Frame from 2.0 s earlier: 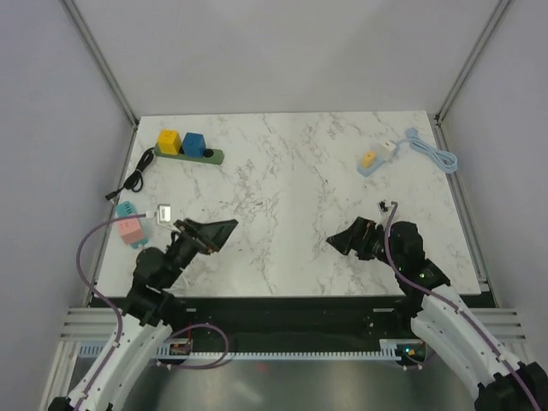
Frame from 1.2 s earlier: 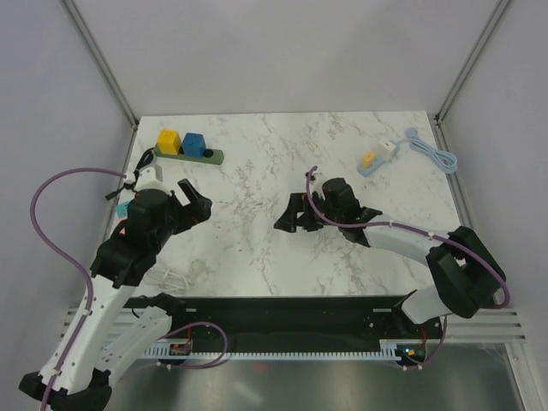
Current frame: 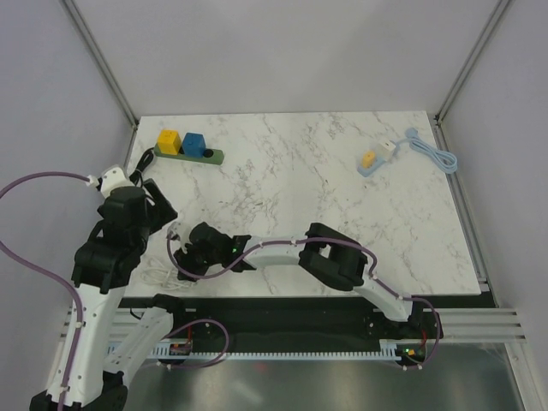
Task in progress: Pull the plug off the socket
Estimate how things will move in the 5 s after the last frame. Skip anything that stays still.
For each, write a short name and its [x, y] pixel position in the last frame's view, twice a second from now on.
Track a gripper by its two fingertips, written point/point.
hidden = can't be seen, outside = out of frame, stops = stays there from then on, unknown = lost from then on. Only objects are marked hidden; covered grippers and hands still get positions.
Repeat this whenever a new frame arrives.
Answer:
pink cube plug: hidden [156, 235] [183, 228] [184, 225] [183, 224] [182, 224] [174, 223] [173, 223] stops
teal power strip: hidden [147, 232] [172, 237] [174, 236] [173, 236] [172, 236] [166, 238] stops
coiled white cord: [167, 278] [214, 255] [249, 242] [247, 242] [245, 242] [244, 242] [237, 240] [236, 240] [235, 240] stops
robot's left gripper: [141, 217]/[168, 202] [156, 222]/[186, 208] [171, 225]/[199, 212] [160, 226]/[183, 208] [165, 230]/[165, 230] [162, 231]/[162, 231] [164, 236]/[164, 236] stops
robot's right gripper: [179, 277]/[183, 271] [221, 253]/[223, 251] [255, 241]/[257, 238] [238, 238]/[256, 219] [196, 237]/[206, 214] [184, 239]/[191, 216] [175, 236]/[181, 213] [175, 235]/[181, 212] [178, 236]/[181, 210] [176, 234]/[177, 208] [174, 239]/[176, 213]

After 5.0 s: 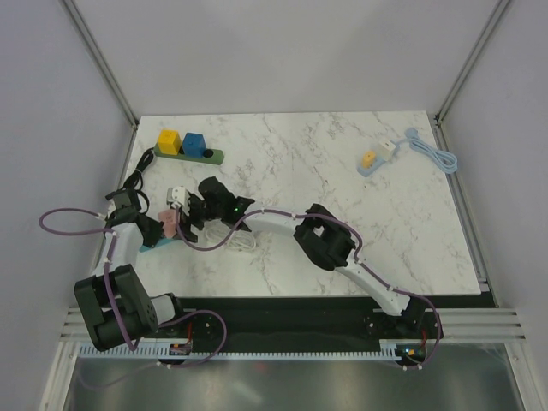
pink cube plug: [170, 223] [170, 223] [178, 227] [181, 224] [181, 224] [183, 223] [183, 223] [183, 223] [180, 215] [188, 198] [237, 194]
teal power strip: [163, 240] [163, 241] [169, 237] [172, 235] [172, 235] [175, 231] [175, 231] hidden [177, 228] stops
coiled white cord: [231, 238] [232, 239] [240, 243] [242, 244] [242, 244] [244, 244] stops
robot's left gripper: [160, 236]/[160, 236] [157, 235]/[157, 235] [158, 237]/[158, 237] [162, 234]/[162, 234] [162, 231]/[162, 231] [166, 229]/[166, 229] [166, 228]/[166, 228] [168, 227]/[168, 227] [171, 225]/[171, 225] [169, 223]/[169, 223] [178, 225]/[178, 225]
robot's right gripper: [174, 239]/[176, 213] [167, 238]/[168, 216] [177, 238]/[180, 218] [180, 237]/[183, 218] [180, 237]/[184, 218] [180, 234]/[185, 216] [178, 231]/[186, 215] [179, 237]/[185, 217] [181, 228]/[191, 213] [163, 214]/[174, 197] [248, 184]/[265, 179]

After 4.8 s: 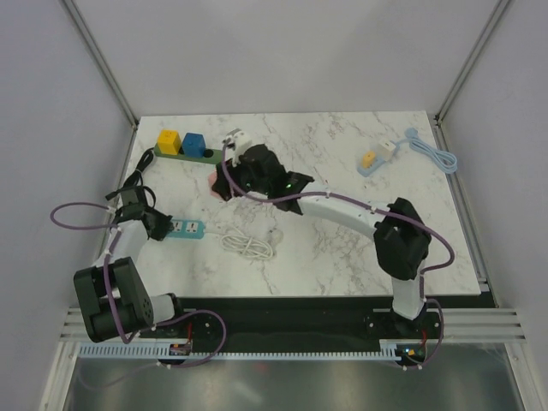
pink cube plug: [220, 183] [276, 220] [311, 242] stops
robot's left gripper: [171, 227]/[171, 227] [189, 210]/[189, 210] [220, 203]/[221, 203] [218, 207]/[227, 204] [211, 215]/[223, 210] [211, 212]/[222, 207] [203, 187]/[215, 183] [194, 179]/[207, 174] [202, 174]/[217, 164] [205, 148]/[219, 132] [212, 168]/[222, 155]
robot's right gripper: [213, 187]/[229, 177] [283, 231]/[302, 224] [301, 248]/[319, 240] [297, 244]/[320, 234] [288, 223]/[314, 210] [246, 213]/[267, 194] [210, 169]/[228, 153] [219, 164]/[230, 150] [241, 161]/[260, 149] [285, 131]/[309, 124] [281, 135]/[304, 126]

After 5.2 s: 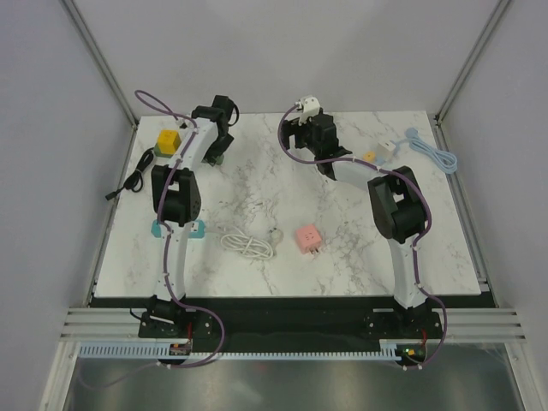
green power strip: [189, 154] [189, 154] [189, 154] [191, 165] [194, 179] [196, 193] stops
yellow cube plug: [169, 141] [169, 141] [169, 141] [171, 150] [175, 161] [178, 173] hidden hidden hidden hidden hidden
blue cube plug: [193, 144] [193, 144] [193, 144] hidden hidden hidden hidden hidden [201, 195] stops
black power cord: [134, 176] [134, 176] [134, 176] [134, 180] [134, 186] [134, 191] stops
robot's left gripper: [212, 165]/[222, 151] [214, 168]/[224, 153] [213, 167]/[222, 152] [216, 166]/[221, 156] [216, 209]/[224, 201] [211, 219]/[230, 205] [194, 200]/[212, 184] stops
robot's right gripper: [280, 134]/[303, 125] [279, 134]/[302, 124] [278, 134]/[300, 124] [276, 134]/[298, 124] [258, 147]/[278, 136] [261, 152]/[281, 141] [256, 155]/[274, 148] [231, 189]/[233, 187] [219, 198]/[219, 198] [211, 210]/[211, 210] [213, 211]/[213, 211]

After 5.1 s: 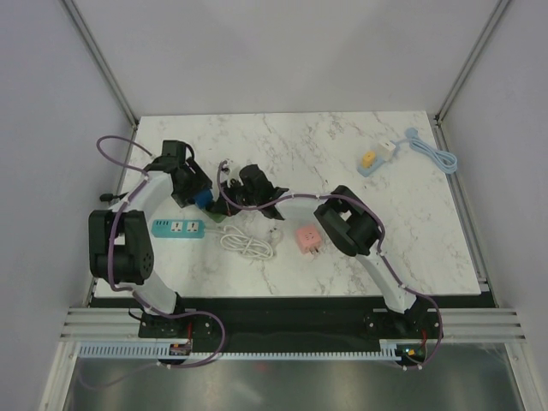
blue cube plug: [201, 196] [198, 201] [198, 201] [198, 199] [198, 198] [198, 198] [200, 197] [207, 191] [209, 188] stops
robot's left gripper: [193, 201]/[209, 187] [189, 204]/[206, 192] [189, 203]/[205, 191] [189, 199]/[205, 188] [190, 198]/[206, 186] [191, 197]/[207, 186] [193, 198]/[207, 185] [202, 194]/[216, 182] [192, 155]/[205, 144] [194, 159]/[194, 159] [192, 172]/[192, 172]
robot's right gripper: [213, 211]/[213, 211] [218, 203]/[222, 200] [209, 212]/[215, 210] [207, 208]/[213, 207] [206, 209]/[212, 208] [209, 204]/[212, 205] [211, 203]/[216, 204] [220, 199]/[225, 200] [219, 197]/[230, 198] [226, 194]/[243, 183] [209, 207]/[225, 188]

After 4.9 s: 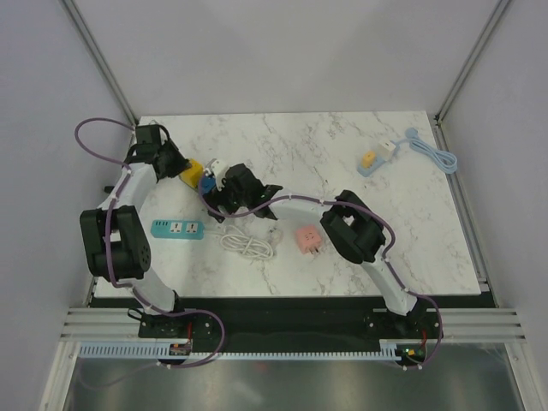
green power strip: [208, 191] [209, 192] [209, 192] [209, 192] [211, 191] [212, 197] [214, 203] [214, 194] stops
yellow cube plug: [192, 172] [192, 172] [192, 172] [192, 172] [194, 171] [196, 178] [197, 184] [200, 173] stops
blue cube plug: [211, 186] [211, 186] [211, 186] [211, 185] [214, 183] [216, 189] [218, 195] [220, 186] stops
robot's left gripper: [190, 165]/[190, 165] [191, 171]/[191, 171] [189, 168]/[189, 168] [192, 161]/[192, 161] [194, 161]/[194, 161] [197, 162]/[197, 162] [209, 170]/[209, 170] [166, 173]/[176, 162] [195, 211]/[202, 198] [199, 203]/[204, 190] [202, 201]/[206, 189]
robot's right gripper: [211, 211]/[227, 193] [205, 195]/[220, 180] [205, 194]/[217, 181] [204, 191]/[218, 181] [207, 190]/[221, 180] [207, 194]/[221, 183] [213, 204]/[226, 193] [214, 191]/[227, 182] stops

